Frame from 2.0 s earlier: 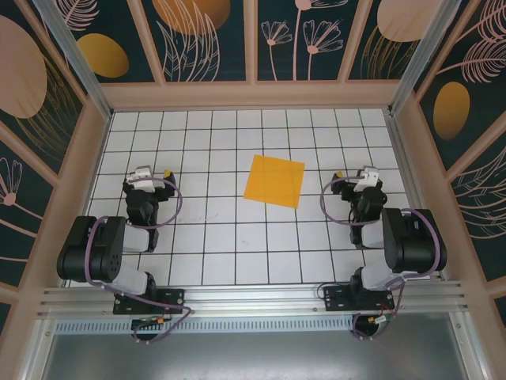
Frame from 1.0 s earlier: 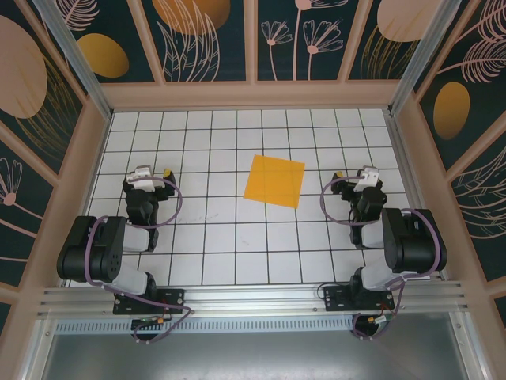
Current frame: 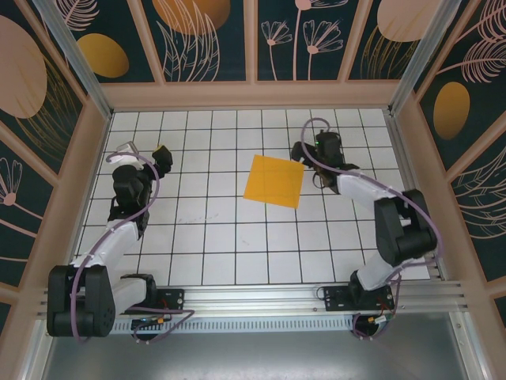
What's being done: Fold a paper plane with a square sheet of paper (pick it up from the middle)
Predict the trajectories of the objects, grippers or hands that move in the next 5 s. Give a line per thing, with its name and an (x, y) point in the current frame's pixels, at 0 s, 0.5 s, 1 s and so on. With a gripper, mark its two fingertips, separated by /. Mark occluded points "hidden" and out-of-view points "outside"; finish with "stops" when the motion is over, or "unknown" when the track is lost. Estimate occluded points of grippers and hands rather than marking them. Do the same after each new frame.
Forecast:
orange square paper sheet: (274, 181) (274, 181) (274, 196) (274, 214) (274, 218) (274, 218) (274, 218) (277, 216) (269, 201) (265, 199) (273, 206)
robot's left gripper: (137, 157)/(161, 147) (149, 156)/(171, 148) (154, 159)/(175, 150) (160, 163)/(179, 154) (163, 164)/(182, 155) (164, 165)/(183, 157) (164, 165)/(183, 156) (164, 165)/(183, 157) (177, 168)/(192, 160) (208, 174)/(219, 168) (220, 179)/(232, 174)
robot's right gripper: (299, 149)/(322, 157) (260, 155)/(280, 161) (251, 177)/(272, 178) (256, 197)/(282, 198) (261, 211)/(288, 212) (262, 214)/(288, 215) (264, 215)/(287, 215) (270, 213)/(285, 214) (270, 203)/(273, 204) (267, 196)/(270, 198) (276, 202)/(287, 207)

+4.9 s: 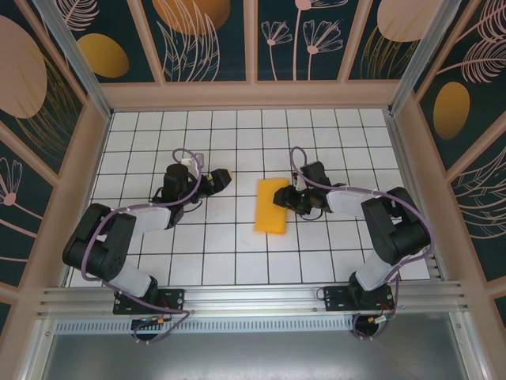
robot's left gripper: (219, 180)/(231, 174) (231, 182)/(242, 178) (255, 189)/(263, 187) (260, 189)/(267, 187) (271, 192)/(273, 191) (277, 196)/(277, 195) (275, 199)/(276, 198) (275, 199)/(275, 199) (275, 199)/(275, 199) (276, 197)/(276, 197) (279, 191)/(280, 191)
robot's right gripper: (275, 201)/(285, 206) (280, 201)/(292, 206) (287, 204)/(297, 208) (289, 205)/(298, 209) (290, 206)/(299, 210) (289, 206)/(299, 210) (289, 205)/(298, 209) (288, 208)/(299, 212) stops

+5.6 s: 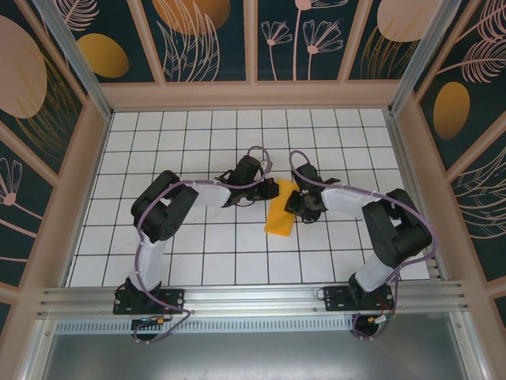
robot's left gripper: (278, 191)/(279, 191) (278, 192)/(278, 192) (276, 192)/(277, 192) (276, 192)/(277, 192) (276, 195)/(277, 195) (275, 197)/(275, 197) (274, 197)/(275, 197) (274, 197)/(275, 197) (275, 193)/(276, 193) (271, 185)/(277, 185) (261, 185)/(279, 184)

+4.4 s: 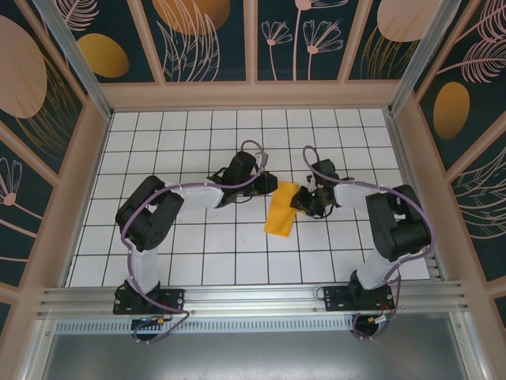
orange square paper sheet: (282, 208) (281, 208) (280, 208) (279, 208) (278, 208) (275, 207) (273, 206) (274, 206) (277, 203) (253, 184) (229, 166)
robot's left gripper: (275, 183)/(277, 183) (259, 185)/(280, 184) (271, 187)/(277, 187) (265, 188)/(270, 188) (261, 186)/(265, 186) (263, 188)/(268, 187) (261, 189)/(270, 187) (268, 192)/(276, 189) (273, 192)/(273, 192) (257, 179)/(257, 179) (220, 151)/(221, 151)
robot's right gripper: (293, 208)/(297, 210) (292, 208)/(298, 211) (291, 208)/(298, 211) (290, 209)/(298, 211) (290, 207)/(296, 208) (283, 195)/(290, 196) (283, 198)/(291, 200) (283, 198)/(291, 200) (284, 193)/(293, 196) (288, 173)/(302, 180) (284, 169)/(299, 177)

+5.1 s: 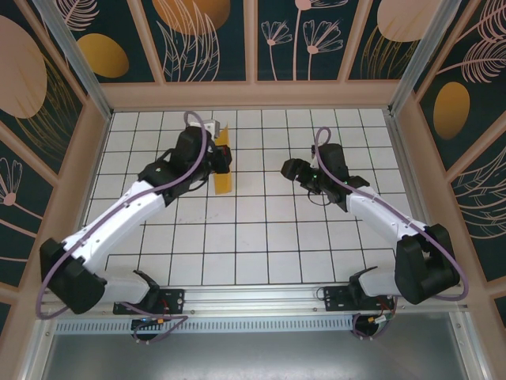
orange square paper sheet: (222, 161) (258, 184) (262, 190) stops
robot's left gripper: (227, 153)/(228, 153) (259, 174)/(259, 174) (257, 181)/(258, 181) (255, 184)/(255, 184) (252, 185)/(254, 185) (241, 170)/(247, 169) (246, 173)/(250, 172) (250, 178)/(252, 177) (247, 176)/(249, 175) (246, 176)/(248, 175) (252, 182)/(253, 182)
robot's right gripper: (284, 169)/(299, 177) (290, 170)/(304, 180) (278, 183)/(292, 192) (267, 183)/(280, 190) (267, 188)/(277, 192) (267, 189)/(277, 193) stops

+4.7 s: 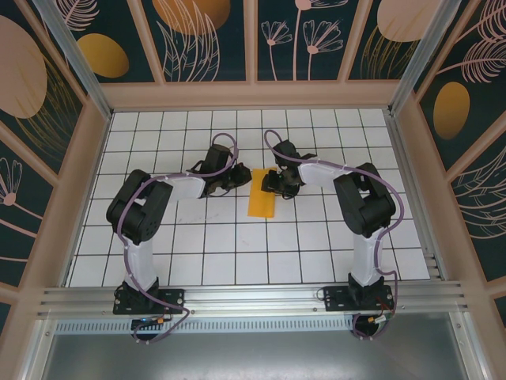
robot's left gripper: (249, 177)/(250, 176) (253, 183)/(254, 183) stops
robot's right gripper: (267, 192)/(278, 195) (267, 192)/(278, 195) (267, 192)/(278, 195) (267, 188)/(279, 191) (268, 176)/(271, 178) (269, 186)/(270, 187) (273, 189)/(275, 190) (265, 178)/(265, 178) (271, 183)/(271, 183) (275, 178)/(275, 178) (281, 168)/(281, 168)

